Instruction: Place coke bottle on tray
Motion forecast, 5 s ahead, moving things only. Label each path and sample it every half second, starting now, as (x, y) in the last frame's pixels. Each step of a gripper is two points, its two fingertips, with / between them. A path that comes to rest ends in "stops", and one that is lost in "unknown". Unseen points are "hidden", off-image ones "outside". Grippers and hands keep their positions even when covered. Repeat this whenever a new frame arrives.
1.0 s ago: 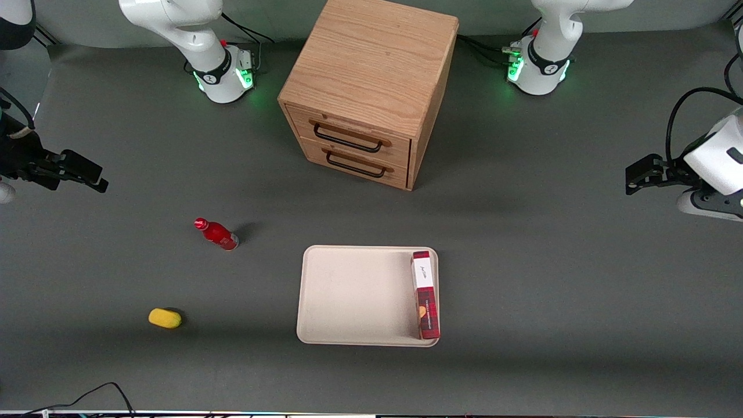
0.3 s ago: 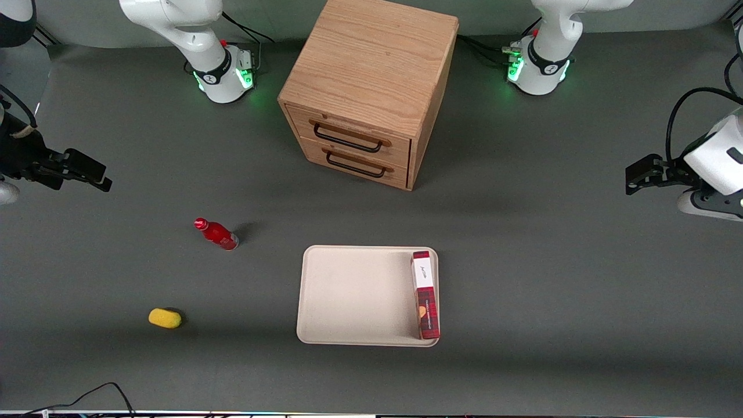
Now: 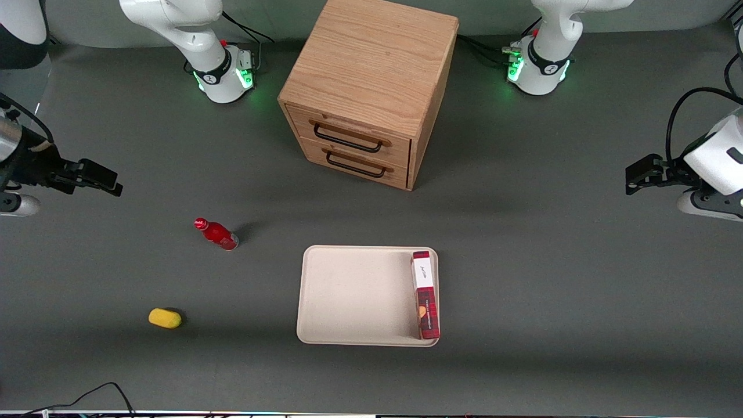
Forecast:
red coke bottle: (218, 235) (218, 235) (218, 235) (218, 235) (218, 235) (218, 235) (196, 223) (154, 201) (162, 210) (224, 249) (285, 291)
left gripper: (120, 195)/(122, 186) (162, 216)/(164, 207) (197, 222)/(199, 214) (213, 223)/(215, 214) (216, 224)/(218, 216) (209, 229)/(212, 223) (183, 216)/(186, 209) (134, 191)/(137, 183) (141, 202)/(144, 194) (210, 244)/(212, 236) (276, 287)/(279, 278)

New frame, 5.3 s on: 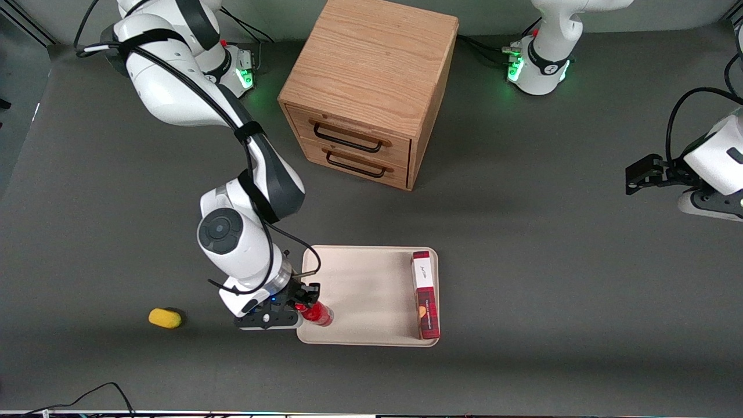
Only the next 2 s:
left gripper: (311, 309)/(313, 301) (313, 309)/(317, 302) (322, 309)/(326, 300) (306, 304)/(309, 294) (213, 246)/(216, 236)

